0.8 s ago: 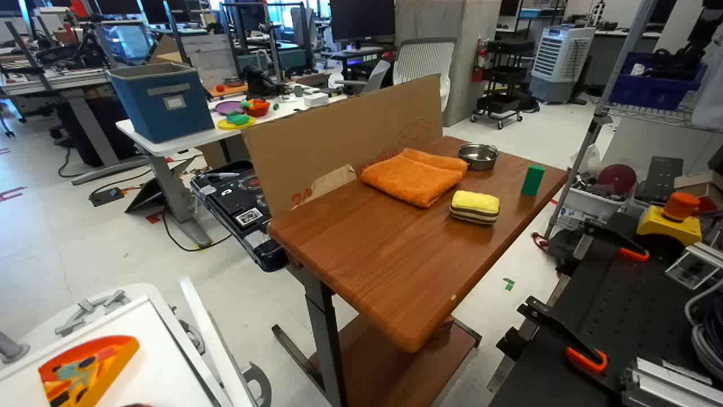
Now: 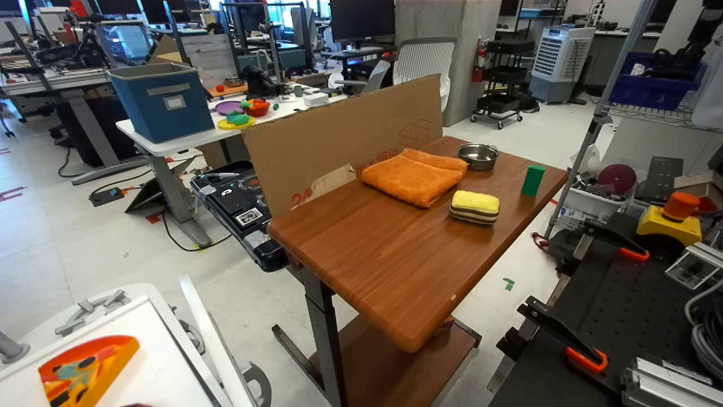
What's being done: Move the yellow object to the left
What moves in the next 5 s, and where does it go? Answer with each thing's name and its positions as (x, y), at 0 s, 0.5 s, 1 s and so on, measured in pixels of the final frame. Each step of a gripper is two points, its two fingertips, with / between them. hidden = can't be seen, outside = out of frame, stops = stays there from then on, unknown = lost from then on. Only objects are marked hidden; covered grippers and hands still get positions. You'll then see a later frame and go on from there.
yellow sponge: (474, 208) (474, 208) (474, 208) (474, 208) (474, 208) (474, 208) (474, 209) (470, 207) (443, 224) (433, 256) (432, 267)
gripper: (713, 23)/(701, 39) (713, 23)/(701, 39) (674, 66)/(665, 80) (580, 132)/(578, 146) (530, 163)/(527, 185) (502, 193)/(496, 219) (478, 210)/(473, 230) (475, 214)/(474, 221) (439, 236)/(438, 243) (431, 265)/(429, 272) (429, 276)/(424, 290)

